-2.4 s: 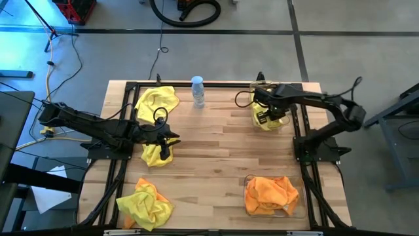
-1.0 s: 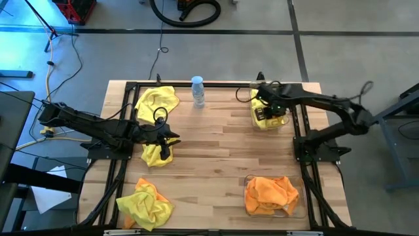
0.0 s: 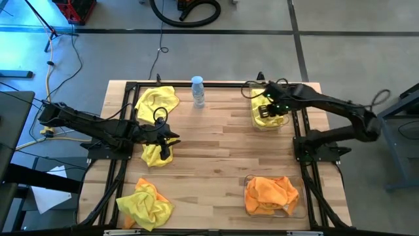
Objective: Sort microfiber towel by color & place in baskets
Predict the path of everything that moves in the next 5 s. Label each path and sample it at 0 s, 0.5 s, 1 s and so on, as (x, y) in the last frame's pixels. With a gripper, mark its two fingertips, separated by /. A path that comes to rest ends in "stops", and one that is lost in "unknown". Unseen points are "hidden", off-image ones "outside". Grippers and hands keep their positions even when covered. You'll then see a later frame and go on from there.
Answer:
yellow microfiber towel: (158, 151) (158, 151) (158, 151) (158, 151) (159, 151) (161, 151) (169, 149) (201, 137) (219, 130) (223, 127) (246, 111)
robot's left gripper: (179, 137)/(180, 141) (179, 137)/(180, 141) (180, 137)/(181, 140) (178, 137)/(179, 140) (162, 139)/(165, 141) (159, 143)/(162, 146) (176, 144)/(176, 144) (210, 127)/(210, 127) (224, 120)/(224, 120) (219, 118)/(220, 122) (205, 127)/(206, 132)
robot's right gripper: (270, 113)/(274, 112) (254, 124)/(255, 124) (243, 134)/(243, 134) (243, 136)/(243, 136) (243, 130)/(243, 130) (244, 132)/(244, 132) (243, 131)/(243, 130) (234, 127)/(237, 119) (212, 131)/(216, 119) (216, 126)/(217, 124) (245, 98)/(245, 98)

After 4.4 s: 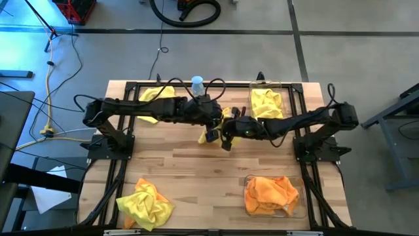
yellow microfiber towel: (219, 129) (238, 116) (278, 90) (270, 100) (268, 106) stops
robot's left gripper: (223, 118)/(224, 120) (208, 126)/(209, 131) (193, 129)/(194, 133) (189, 123)/(190, 127) (181, 118)/(183, 123) stops
robot's right gripper: (214, 127)/(214, 126) (236, 108)/(236, 108) (274, 79)/(274, 79) (265, 89)/(265, 89) (260, 103)/(260, 103) (258, 100)/(263, 98) (267, 97)/(274, 95) (264, 103)/(265, 102) (261, 101)/(262, 101) (267, 96)/(272, 94) (257, 94)/(258, 94)

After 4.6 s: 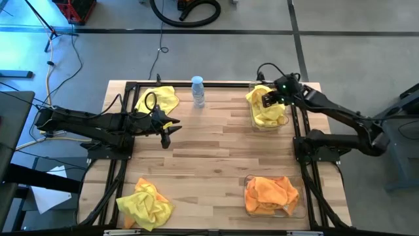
robot's right gripper: (266, 95)/(271, 93) (257, 96)/(258, 96) (260, 100)/(260, 99) (266, 94)/(266, 94) (263, 118)/(263, 118) (261, 124)/(261, 124) (259, 122)/(259, 122) (259, 117)/(259, 117) (272, 108)/(272, 108) (269, 114)/(269, 114) (273, 101)/(273, 101)

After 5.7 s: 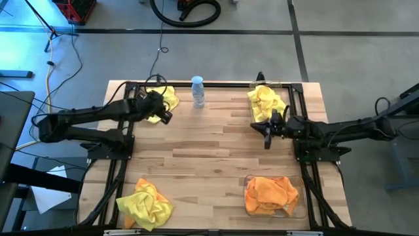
yellow microfiber towel: (156, 104) (156, 104) (158, 106) (164, 114) (180, 128) (199, 129) (210, 124) (214, 120) (219, 119) (243, 108) (261, 102)
robot's left gripper: (161, 103)/(165, 106) (155, 105)/(159, 106) (157, 104)/(160, 105) (168, 118)/(168, 118) (186, 126)/(186, 126) (202, 120)/(202, 120) (217, 117)/(217, 117) (222, 115)/(222, 115) (223, 113)/(223, 114) (213, 114)/(214, 119) (187, 119)/(189, 122)
robot's right gripper: (250, 125)/(250, 125) (249, 129)/(249, 129) (249, 129)/(249, 129) (249, 129)/(249, 129) (249, 129)/(249, 129) (244, 130)/(245, 127) (221, 131)/(224, 121) (215, 124)/(216, 120) (220, 119)/(220, 118) (241, 104)/(241, 104) (279, 84)/(279, 84)

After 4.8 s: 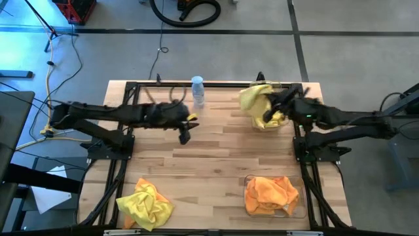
yellow microfiber towel: (257, 102) (267, 102) (267, 104) stops
robot's left gripper: (197, 119)/(198, 123) (179, 115)/(181, 118) stops
robot's right gripper: (263, 91)/(263, 91) (277, 88)/(277, 88) (270, 90)/(270, 90) (265, 104)/(265, 104) (265, 103)/(266, 103) (267, 94)/(272, 92) (258, 89)/(264, 87) (259, 98)/(264, 97) (265, 91)/(270, 90) (272, 105)/(278, 105) (266, 110)/(272, 109)

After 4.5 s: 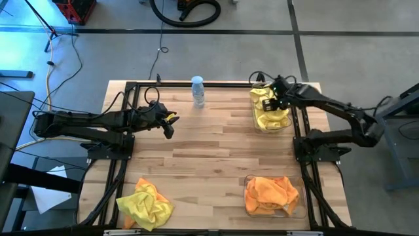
robot's left gripper: (177, 114)/(179, 117) (177, 114)/(179, 117) (177, 114)/(179, 117) (177, 114)/(179, 118) (177, 114)/(179, 118) (177, 115)/(179, 118) (177, 115)/(179, 118) (177, 115)/(179, 118) (177, 115)/(179, 118) (179, 117)/(181, 121) (184, 121)/(186, 124)
robot's right gripper: (272, 105)/(278, 105) (266, 110)/(272, 109) (269, 105)/(275, 103) (262, 130)/(267, 126) (262, 127)/(268, 124) (260, 117)/(265, 115) (258, 119)/(263, 116) (260, 114)/(266, 112) (267, 117)/(272, 114) (254, 138)/(257, 133) (254, 138)/(256, 133)

